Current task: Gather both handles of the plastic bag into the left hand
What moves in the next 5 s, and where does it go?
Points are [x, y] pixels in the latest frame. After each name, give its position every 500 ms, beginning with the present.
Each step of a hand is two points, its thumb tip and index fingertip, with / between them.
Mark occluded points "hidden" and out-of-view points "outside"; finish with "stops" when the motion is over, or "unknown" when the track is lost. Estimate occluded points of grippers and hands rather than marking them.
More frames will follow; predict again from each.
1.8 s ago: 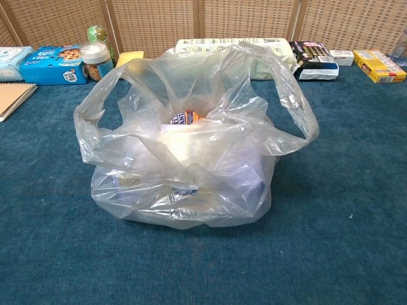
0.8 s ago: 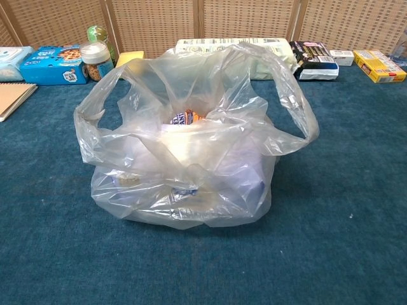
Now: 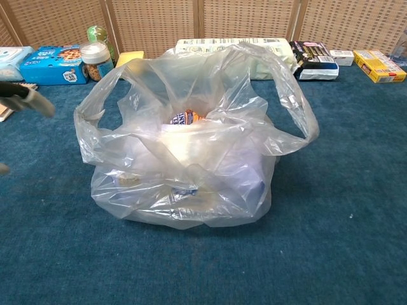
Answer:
translucent plastic bag: [191, 140] [192, 139] [194, 137] [196, 133] [195, 131] [195, 131] [195, 130] [191, 126] [188, 124] [192, 127] [195, 128]
left robot hand: [8, 170]/[53, 113] [77, 176]/[114, 115] [116, 147]/[159, 91] [128, 69]/[170, 29] [127, 60]/[168, 27] [153, 27]/[181, 13] [170, 0]/[192, 2] [144, 0]/[182, 0] [119, 0]/[161, 5] [141, 0]/[190, 9] [169, 0]/[213, 0]

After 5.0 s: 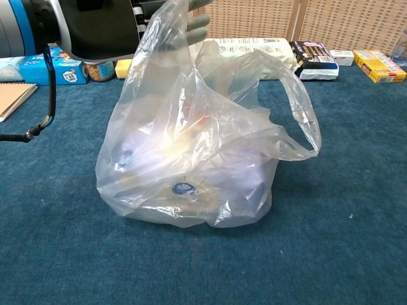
translucent plastic bag: [195, 128] [188, 123] [191, 127] [194, 129] [191, 124] [190, 115] [193, 103] [196, 102] [198, 103] [199, 105] [199, 106]
left robot hand: [169, 0]/[213, 0] [116, 0]/[156, 0] [119, 0]/[169, 12] [144, 0]/[199, 12] [165, 0]/[215, 0] outside outside outside outside outside outside
right robot hand: outside outside outside outside outside outside outside outside outside [406, 98]/[386, 10] [383, 99]/[355, 10]

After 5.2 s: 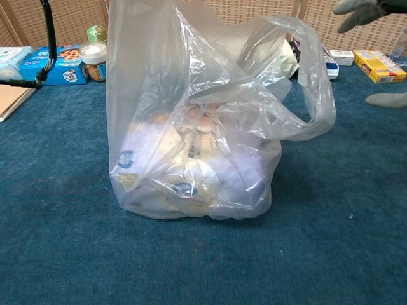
translucent plastic bag: [199, 106] [198, 105] [196, 108] [193, 108] [193, 105] [196, 99] [198, 95] [203, 91] [205, 89] [206, 88] [209, 87]
right robot hand: [366, 100]/[334, 11] [313, 91]/[276, 3] [295, 80]/[260, 10] [281, 71]/[262, 29] [288, 45]/[287, 21] [297, 21]/[296, 3] outside outside outside outside outside

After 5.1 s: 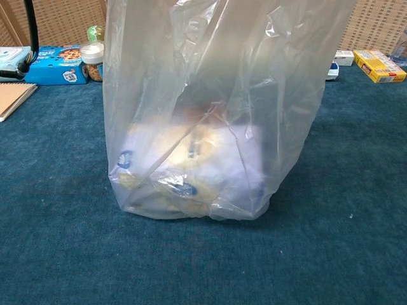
translucent plastic bag: [210, 86] [213, 86] [213, 88] [212, 90] [212, 90] [214, 91] [216, 93] [207, 92] [204, 89] stops

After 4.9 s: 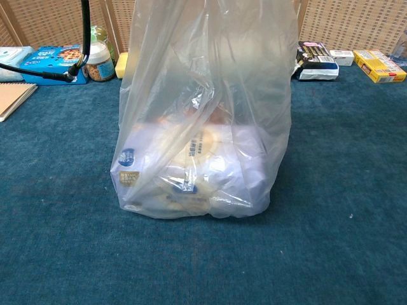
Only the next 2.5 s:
translucent plastic bag: [203, 86] [205, 83] [201, 80] [199, 76] [205, 64] [229, 41]
lavender tissue pack: [190, 167] [193, 165] [194, 161] [195, 158] [202, 145] [226, 107]
orange snack packet: [195, 119] [198, 118] [203, 116] [206, 114] [211, 104] [238, 60]

